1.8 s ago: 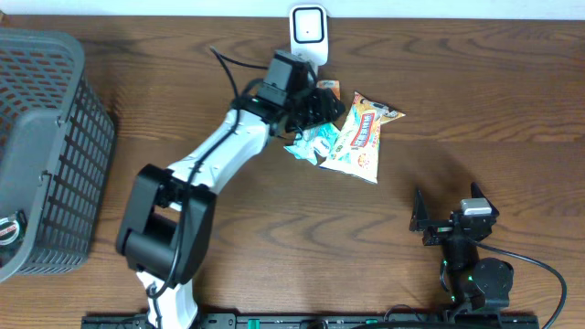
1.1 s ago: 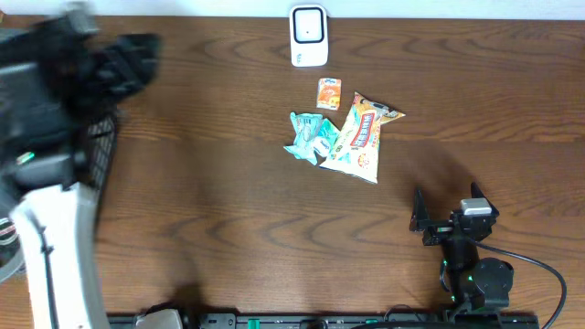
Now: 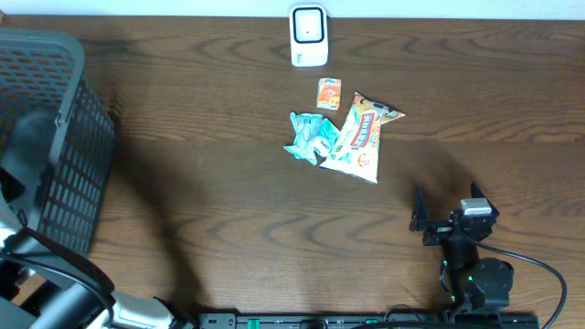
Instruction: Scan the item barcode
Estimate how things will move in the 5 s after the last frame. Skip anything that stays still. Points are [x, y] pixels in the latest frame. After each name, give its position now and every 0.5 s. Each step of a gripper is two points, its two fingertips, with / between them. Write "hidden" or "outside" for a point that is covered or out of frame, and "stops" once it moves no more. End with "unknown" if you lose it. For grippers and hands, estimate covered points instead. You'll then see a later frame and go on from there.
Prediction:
left gripper: [7, 183]/[16, 196] [5, 201]/[15, 216] [5, 207]/[20, 221] [4, 213]/[20, 225] [4, 217]/[20, 228] [4, 218]/[20, 228] [5, 216]/[21, 226] [5, 135]/[18, 154] [55, 64]/[64, 90] [191, 74]/[192, 104] [275, 90]/[271, 120]

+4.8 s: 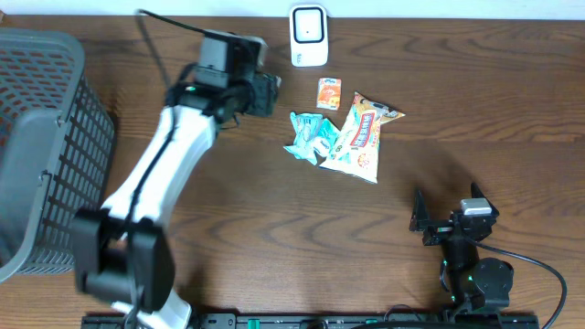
left gripper: [272, 80]/[269, 112] [279, 103]/[275, 133] [266, 107]/[263, 139] [235, 110]/[234, 146] [196, 111]/[197, 151] stops
right gripper: [418, 189]/[474, 183] [418, 189]/[474, 183] [418, 189]/[474, 183] [418, 189]/[474, 183] [418, 189]/[474, 183] [418, 189]/[474, 183] [410, 193]/[456, 187] [397, 199]/[426, 194] [387, 203]/[400, 201] [394, 206]/[403, 196] [410, 203]/[424, 178]

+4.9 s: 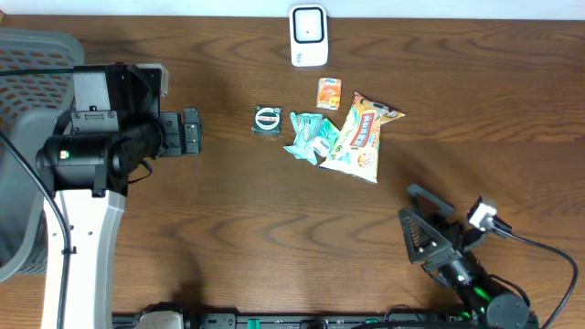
large snack bag: [361, 138] [361, 138] [361, 138] [361, 138] [366, 140] [375, 143] [375, 143] [375, 144] [379, 148] [380, 155] [378, 155]
right gripper: [402, 211]/[412, 187] [440, 172]/[473, 143] [425, 129]/[424, 100] [386, 121]/[384, 102] [375, 132]/[381, 111] [393, 129]/[393, 106] [374, 117]/[380, 95] [382, 118]/[383, 98] [379, 138]/[380, 118] [379, 150]/[380, 129] [377, 148]/[376, 127]

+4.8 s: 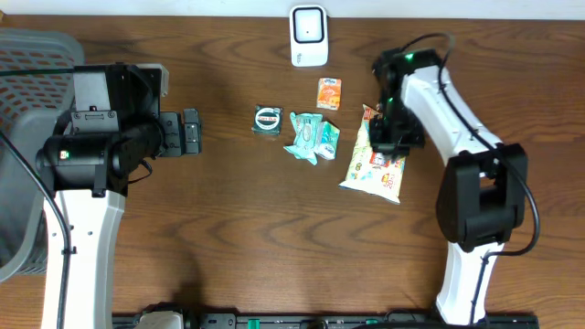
right gripper: [377, 152]/[376, 130] [377, 143]/[377, 123] [377, 135]/[378, 116] [378, 127]/[379, 110] [368, 147]/[369, 128] [358, 167]/[359, 145] [373, 159]/[378, 137] [395, 144]/[404, 121] [387, 145]/[407, 127] [371, 148]/[388, 135] [370, 154]/[384, 143]

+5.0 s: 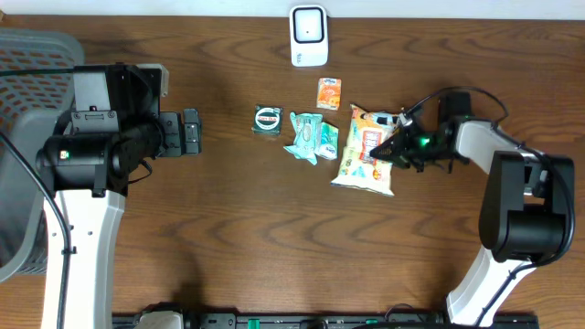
large snack bag: [367, 151] [412, 131] [428, 153] [403, 162] [386, 167] stops
right gripper: [370, 154]/[384, 143] [409, 136]/[411, 111] [403, 151]/[403, 131] [368, 151]/[368, 128] [367, 147]/[365, 120] [392, 162]/[390, 135] [387, 163]/[386, 138] [384, 146]/[384, 121] [380, 127]/[381, 103] [385, 141]/[385, 115] [378, 178]/[376, 152]

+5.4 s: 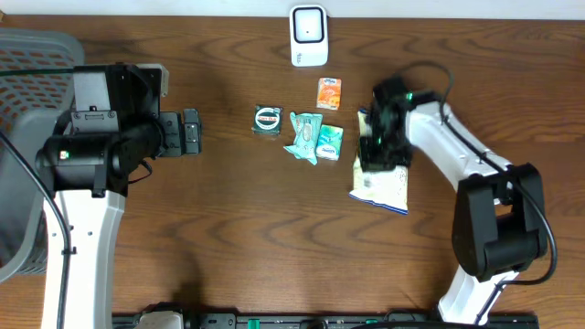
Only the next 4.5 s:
dark green box with round label: [268, 120] [268, 120] [268, 120] [268, 120] [268, 120] [268, 120] [268, 120] [268, 120] [263, 118] [255, 116]
large snack bag: [381, 162] [381, 162] [381, 162] [381, 162] [381, 162] [381, 162] [373, 160] [366, 159] [351, 156] [329, 152]
teal wipes packet: [304, 137] [304, 137] [304, 137] [304, 137] [304, 137] [304, 137] [304, 137] [304, 137] [294, 133] [278, 126]
small teal tissue pack: [329, 143] [329, 143] [329, 143] [329, 143] [329, 143] [329, 143] [329, 143] [329, 143] [317, 139] [299, 133]
right gripper: [364, 168]/[362, 142] [377, 144]/[375, 118] [381, 151]/[382, 125] [400, 147]/[406, 122] [398, 154]/[412, 138] [398, 153]/[412, 144] [389, 152]/[400, 158] [379, 150]/[392, 167] [359, 149]/[377, 163] [335, 151]/[356, 159]

